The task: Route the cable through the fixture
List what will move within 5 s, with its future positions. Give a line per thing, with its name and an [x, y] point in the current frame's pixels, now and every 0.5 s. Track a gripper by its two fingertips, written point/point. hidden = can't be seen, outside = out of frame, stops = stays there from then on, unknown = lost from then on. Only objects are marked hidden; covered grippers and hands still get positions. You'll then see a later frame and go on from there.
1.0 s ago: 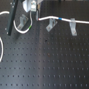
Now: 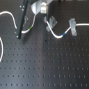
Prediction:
white cable with colored bands: [45, 20] [47, 19] [46, 17] [47, 9] [49, 8] [52, 8] [51, 9] [49, 10] [49, 11] stops
robot gripper: [45, 23]/[46, 21] [47, 22]/[48, 20] [47, 19]/[48, 18] [47, 12]/[48, 11] [49, 12]/[50, 10] [52, 11]/[53, 10] [51, 12]/[52, 10] [49, 13]/[50, 12] [49, 14]/[50, 13] stops

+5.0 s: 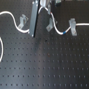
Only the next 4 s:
white cable with colored bands: [49, 12] [47, 11] [47, 11] [47, 11] [46, 13] [45, 15] [44, 16] [44, 17] [43, 17]
robot gripper: [49, 14]/[50, 13] [47, 14]/[48, 13] [47, 14]/[48, 13] [49, 14]/[49, 13] [48, 16]/[49, 14] [47, 17]/[47, 16] [46, 19]/[46, 17] [46, 20]/[46, 18] [46, 20]/[46, 18]

